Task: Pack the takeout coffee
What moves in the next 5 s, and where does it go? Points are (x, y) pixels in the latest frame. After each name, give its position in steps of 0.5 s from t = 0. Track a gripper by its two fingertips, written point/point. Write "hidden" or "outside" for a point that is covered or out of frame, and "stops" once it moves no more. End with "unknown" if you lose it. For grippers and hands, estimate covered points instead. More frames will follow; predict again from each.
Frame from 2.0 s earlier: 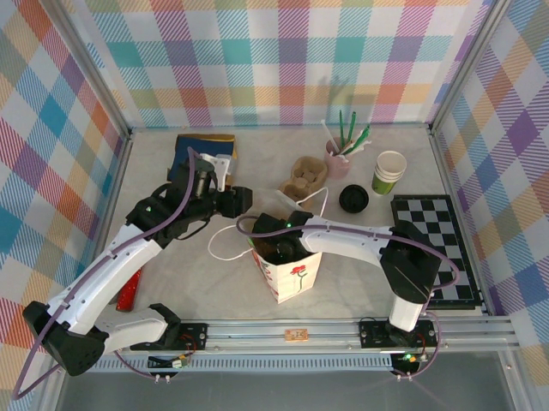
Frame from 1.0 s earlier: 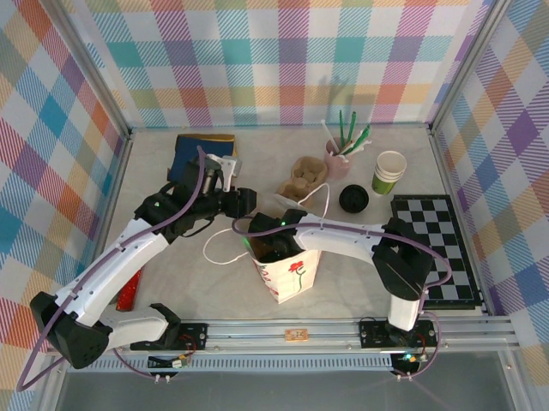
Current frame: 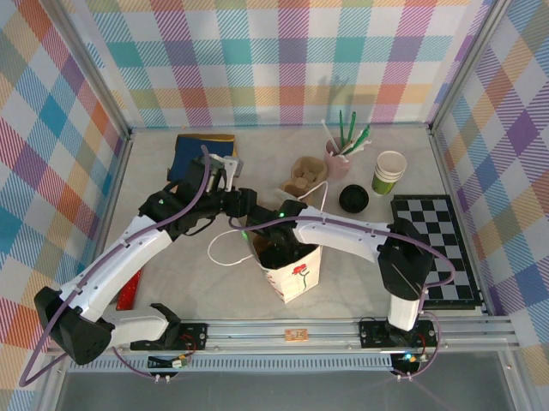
white paper bag with rose print: (285, 245) (285, 244) (285, 244) (285, 243) (286, 243) (286, 243) (286, 243) (284, 242) (280, 238) (274, 233) (269, 229)
coffee cup with black lid: (290, 261) (292, 261) (292, 261) (292, 262) (293, 262) (293, 262) (293, 262) (291, 261) (286, 258) (279, 254) (273, 251)
brown pulp cup carrier: hidden hidden hidden hidden (283, 249) (283, 249) (283, 249) (282, 248) (279, 244) (275, 241) (271, 239)
robot's left gripper: (237, 194)/(254, 197) (234, 192)/(255, 196) (230, 182)/(254, 187) (226, 174)/(251, 179) (220, 165)/(247, 168) (229, 207)/(255, 211) (227, 219)/(253, 223) (242, 221)/(251, 223) (244, 213)/(247, 213) (237, 194)/(241, 194) (225, 197)/(248, 197)
robot's right gripper: (275, 272)/(305, 259) (275, 268)/(306, 255) (275, 259)/(306, 244) (273, 245)/(305, 225) (265, 224)/(294, 201) (278, 190)/(309, 171) (283, 187)/(315, 169) (287, 197)/(301, 188) (289, 192)/(290, 192) (284, 188)/(288, 186) (274, 185)/(293, 175)

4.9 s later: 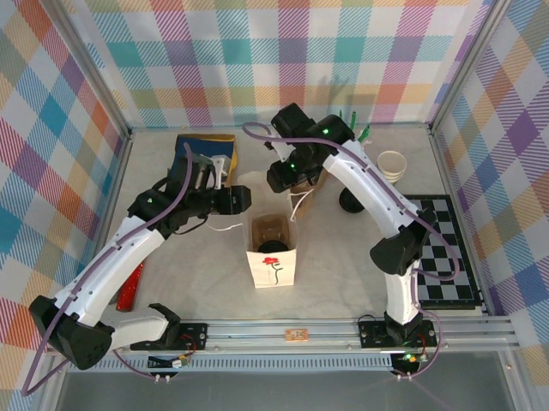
robot's left gripper: (228, 196)/(248, 196) (213, 191)/(241, 191) (203, 184)/(230, 188) (191, 170)/(218, 165) (185, 161)/(206, 147) (184, 175)/(206, 163) (185, 179)/(206, 168) (185, 182)/(207, 171) (186, 186)/(208, 175) (187, 187)/(209, 176) (186, 182)/(208, 171)
robot's right gripper: (276, 186)/(291, 178) (273, 178)/(297, 165) (299, 172)/(332, 157) (348, 139)/(380, 140) (354, 118)/(380, 121) (349, 117)/(368, 119) (348, 117)/(362, 118) (349, 115)/(364, 116) (370, 111)/(383, 113) (364, 117)/(375, 119) (361, 123)/(370, 125)

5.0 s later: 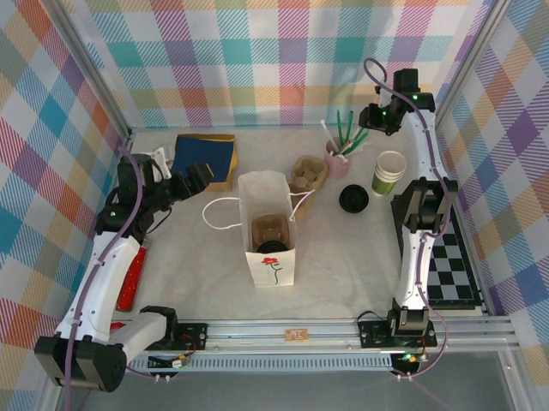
robot's right gripper: (361, 123)/(370, 125) (360, 127)/(368, 129) (359, 130)/(363, 130) (358, 130)/(361, 130) (358, 127)/(364, 128) (361, 122)/(366, 123) (360, 120)/(369, 121) (361, 121)/(371, 121) (362, 124)/(368, 125) (360, 125)/(360, 125) (362, 109)/(362, 109)

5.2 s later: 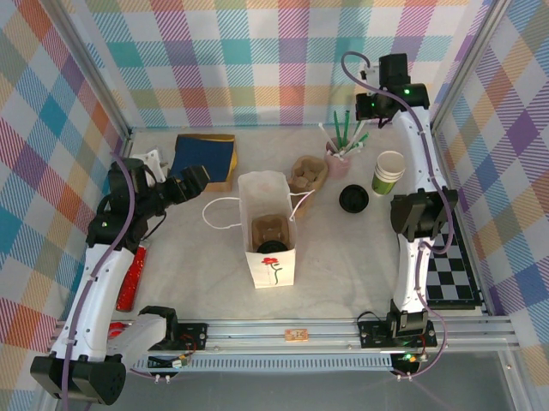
white paper-wrapped straw: (351, 141) (351, 145) (351, 148) (350, 148) (350, 148) (351, 149) (353, 145) (355, 141) (360, 133) (365, 124) (350, 134)
robot's left gripper: (180, 182)/(204, 172) (178, 182)/(202, 173) (179, 183)/(202, 175) (179, 185)/(202, 176) (178, 185)/(202, 176) (178, 185)/(202, 176) (177, 185)/(201, 176) (175, 187)/(199, 178) (172, 187)/(197, 179) (170, 187)/(194, 180) (169, 191)/(194, 184)
robot's right gripper: (363, 108)/(363, 108) (361, 123)/(361, 123) (362, 130)/(367, 129) (361, 124)/(373, 122) (361, 132)/(372, 131) (362, 136)/(370, 136) (365, 136)/(366, 136) (372, 121)/(372, 121) (383, 113)/(383, 113) (388, 114)/(388, 114) (379, 130)/(379, 130)

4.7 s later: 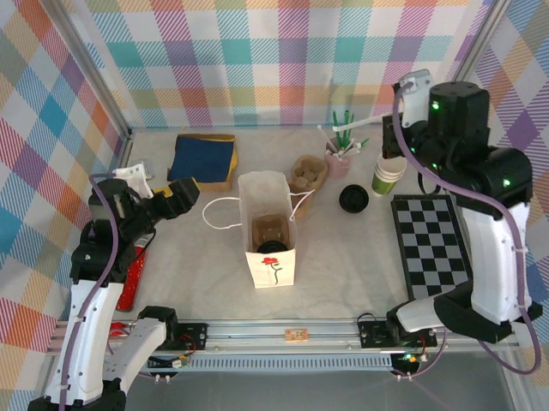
white paper-wrapped straw: (367, 121) (338, 142) (313, 164) (297, 177) (285, 183) (273, 188) (267, 196) (267, 202) (267, 208) (267, 212) (268, 215)
robot's left gripper: (169, 189)/(194, 182) (168, 193)/(193, 185) (168, 194)/(193, 187) (167, 195)/(193, 187) (166, 195)/(193, 188) (166, 203)/(193, 196) (167, 207)/(194, 200) (167, 208)/(194, 201) (167, 210)/(193, 204) (167, 214)/(193, 207) (167, 215)/(193, 208)
robot's right gripper: (390, 117)/(390, 117) (367, 137)/(367, 137) (344, 153)/(344, 153) (317, 165)/(317, 165) (299, 169)/(300, 169) (282, 170)/(283, 170) (273, 176)/(273, 176) (270, 182)/(270, 182) (268, 186)/(268, 186) (268, 191)/(268, 191) (267, 192)/(267, 192)

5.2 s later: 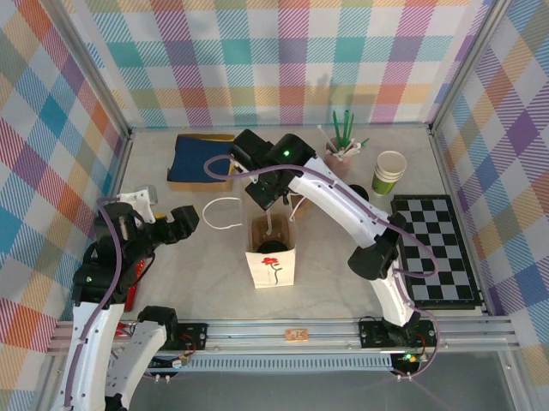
robot's left gripper: (167, 215)/(193, 209) (167, 215)/(193, 209) (167, 215)/(194, 209) (168, 215)/(194, 208) (169, 198)/(195, 187) (175, 182)/(202, 171) (182, 174)/(208, 163) (200, 152)/(224, 146) (213, 154)/(231, 152) (218, 161)/(232, 160) (221, 158)/(232, 158)
robot's right gripper: (268, 192)/(268, 192) (267, 193)/(267, 193) (263, 195)/(269, 189) (259, 196)/(268, 188) (262, 192)/(277, 180) (280, 191)/(301, 175) (318, 189)/(344, 179) (336, 199)/(362, 193) (341, 207)/(374, 202) (345, 209)/(378, 204) (345, 208)/(378, 205)

